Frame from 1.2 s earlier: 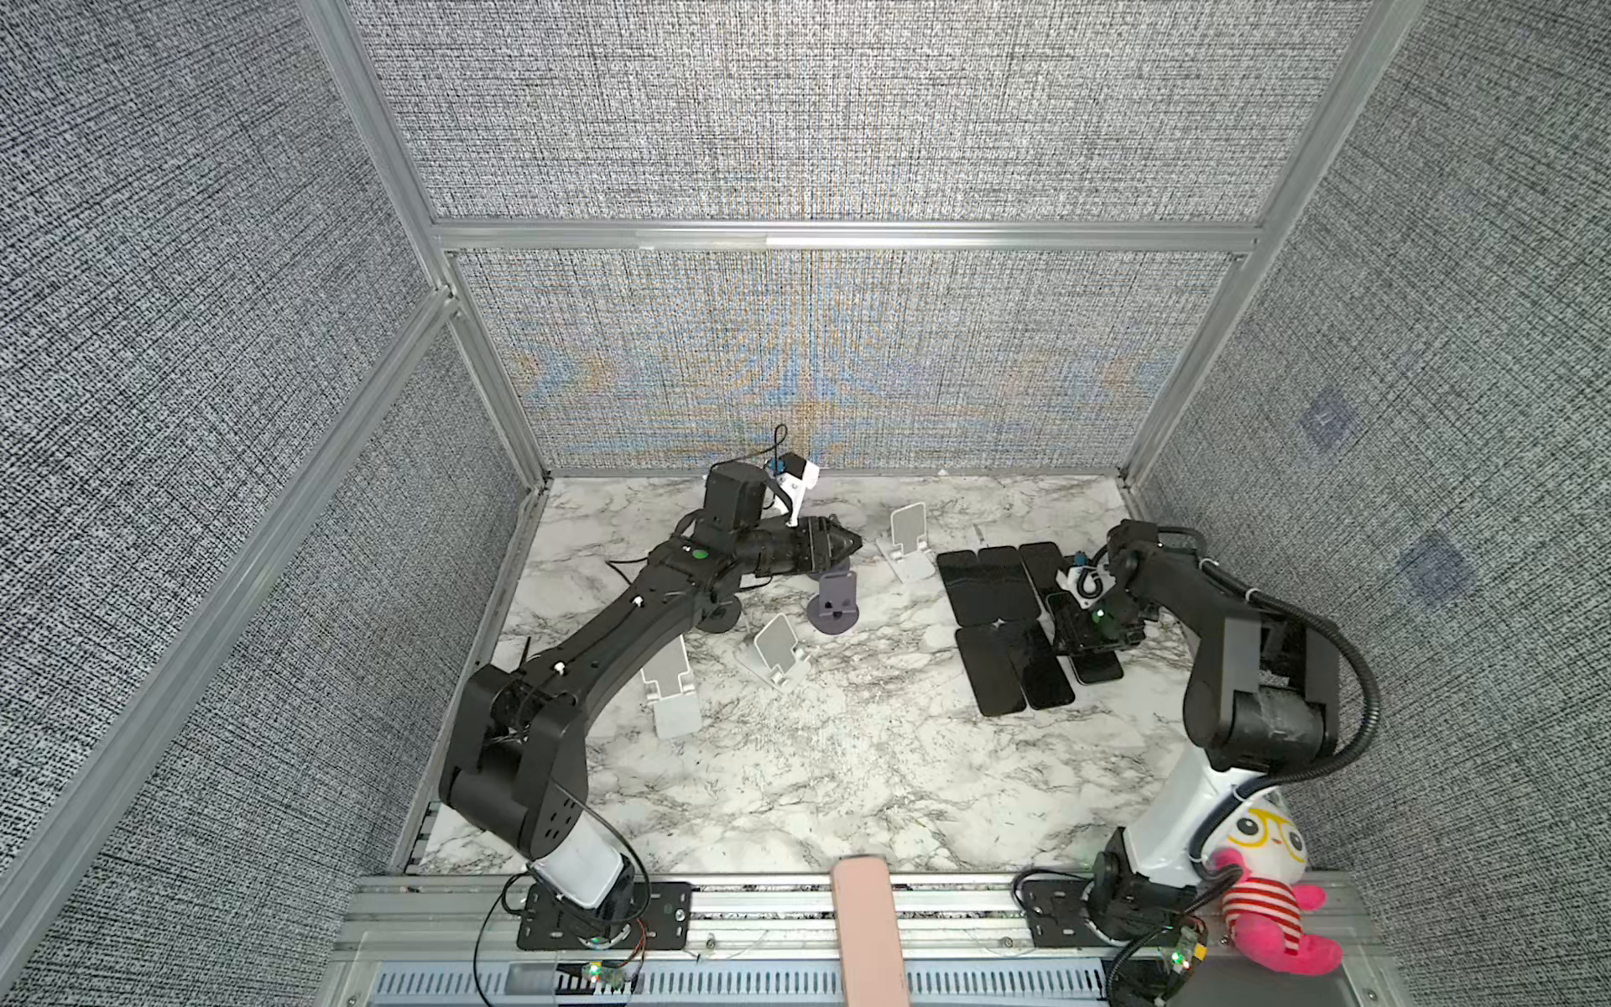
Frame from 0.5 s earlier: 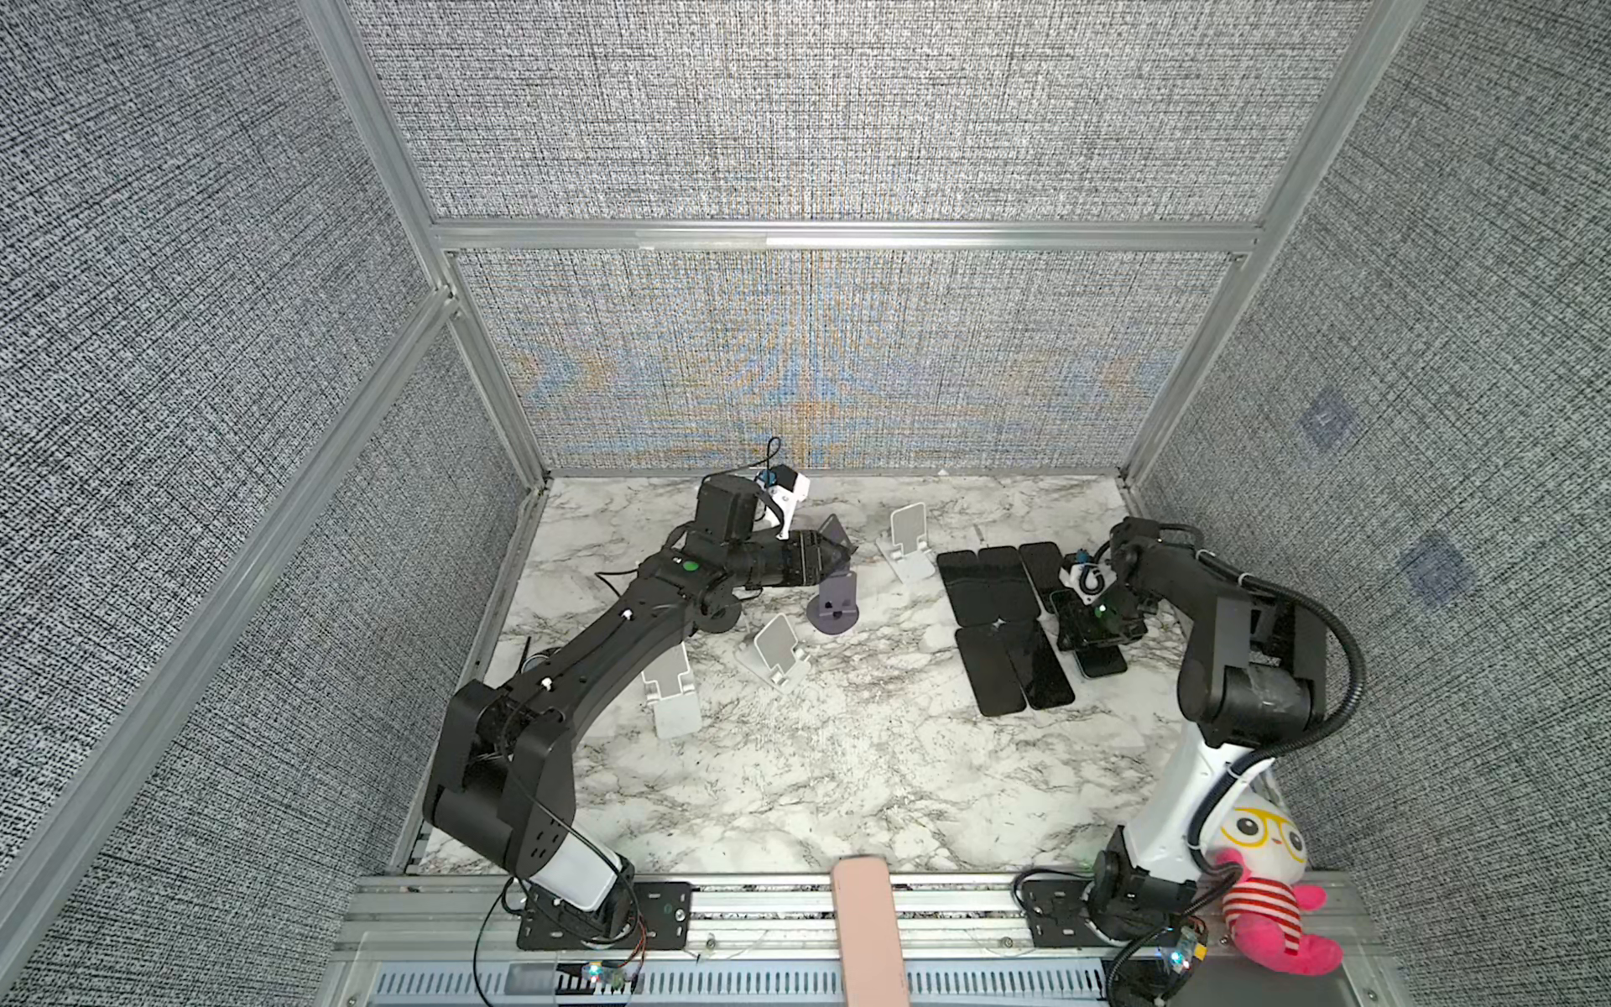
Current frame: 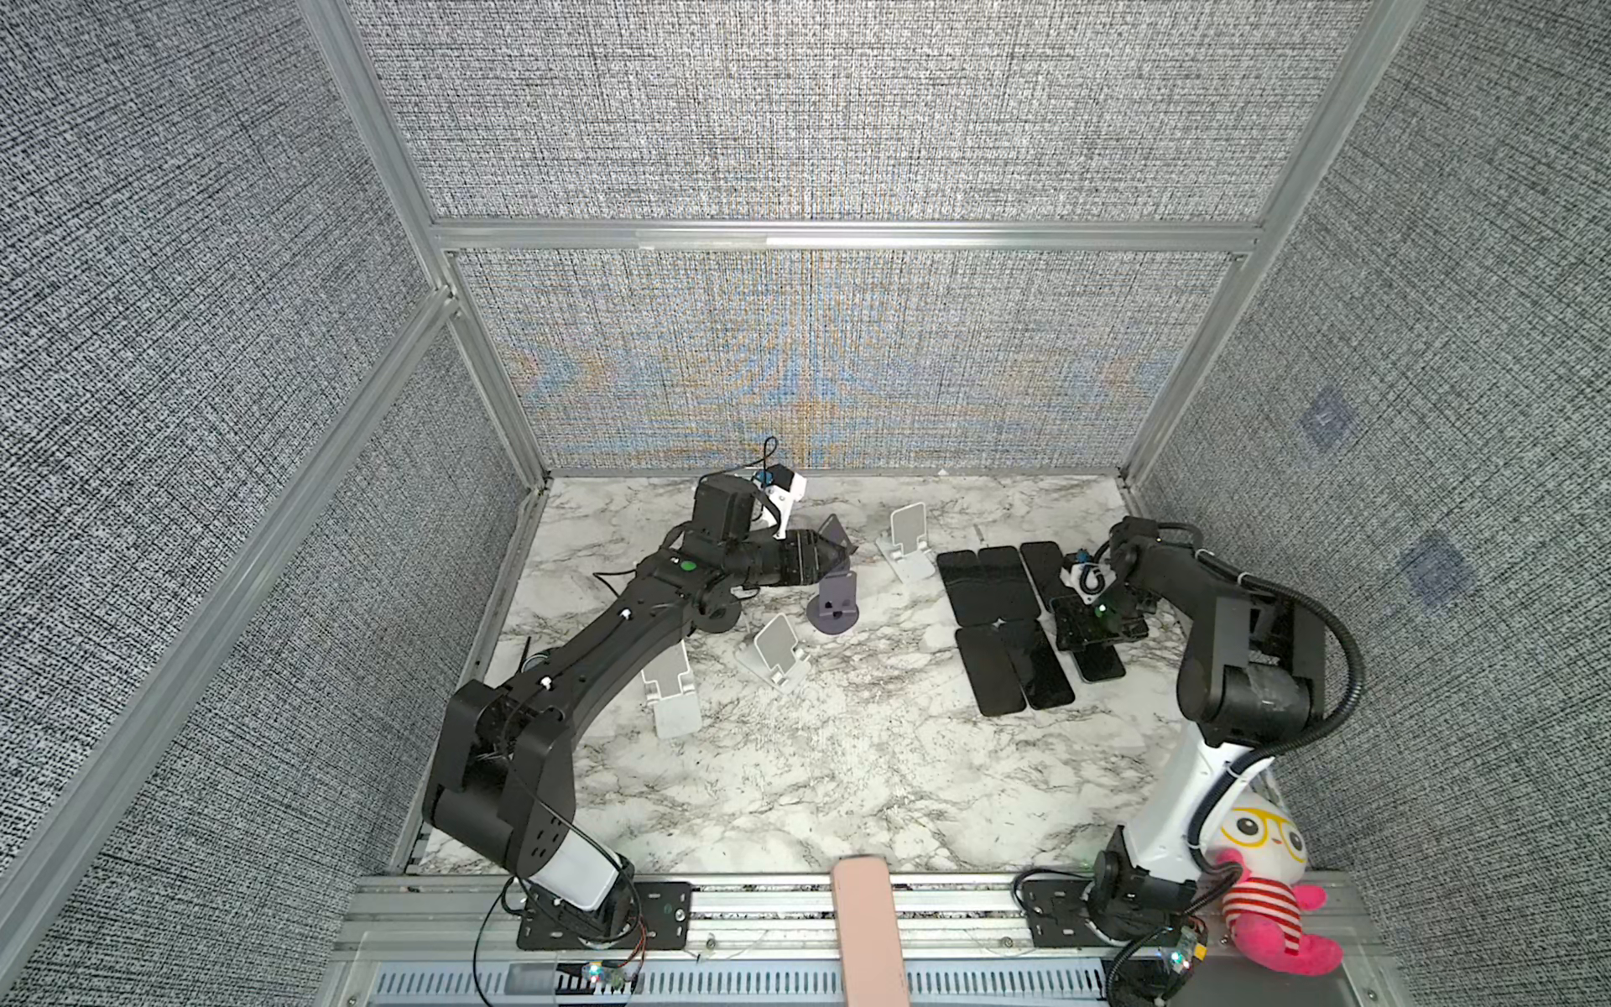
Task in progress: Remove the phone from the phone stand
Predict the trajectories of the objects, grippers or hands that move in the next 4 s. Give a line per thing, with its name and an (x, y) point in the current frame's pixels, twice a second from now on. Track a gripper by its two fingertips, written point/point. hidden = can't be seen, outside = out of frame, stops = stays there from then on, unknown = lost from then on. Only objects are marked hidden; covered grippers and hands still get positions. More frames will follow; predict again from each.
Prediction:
white phone stand: (670, 685) (670, 685) (670, 685) (670, 685) (670, 685) (670, 684) (668, 667) stops
robot's left gripper: (828, 555)/(845, 554) (830, 555)/(847, 553) (832, 556)/(848, 555) (830, 553)/(846, 553) (784, 532)/(811, 533) (596, 601)/(663, 587) (561, 617)/(625, 601) (568, 612)/(630, 598) (578, 613)/(640, 603)
robot's right gripper: (1060, 650)/(1101, 643) (1065, 654)/(1097, 649) (1071, 676)/(1103, 673) (1068, 669)/(1108, 665) (1060, 612)/(1108, 609) (995, 625)/(1054, 611) (994, 631)/(1054, 620) (1006, 615)/(1067, 611) (1006, 609)/(1066, 606)

